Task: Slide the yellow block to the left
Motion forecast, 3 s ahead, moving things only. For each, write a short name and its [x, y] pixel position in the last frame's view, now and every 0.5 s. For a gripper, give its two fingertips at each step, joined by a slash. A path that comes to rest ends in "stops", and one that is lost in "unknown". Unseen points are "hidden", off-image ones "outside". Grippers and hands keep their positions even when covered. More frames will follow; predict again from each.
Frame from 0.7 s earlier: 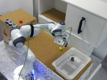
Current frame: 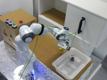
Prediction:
yellow block: [61, 49] [61, 49] [61, 49] [61, 49] [60, 48] [58, 48] [57, 47]
gripper: [66, 49]/[60, 46] [68, 50]/[62, 47] [67, 49]/[64, 48] [64, 49]/[64, 48] [63, 48]/[63, 48] [62, 47]/[62, 47] [59, 46]/[59, 46]

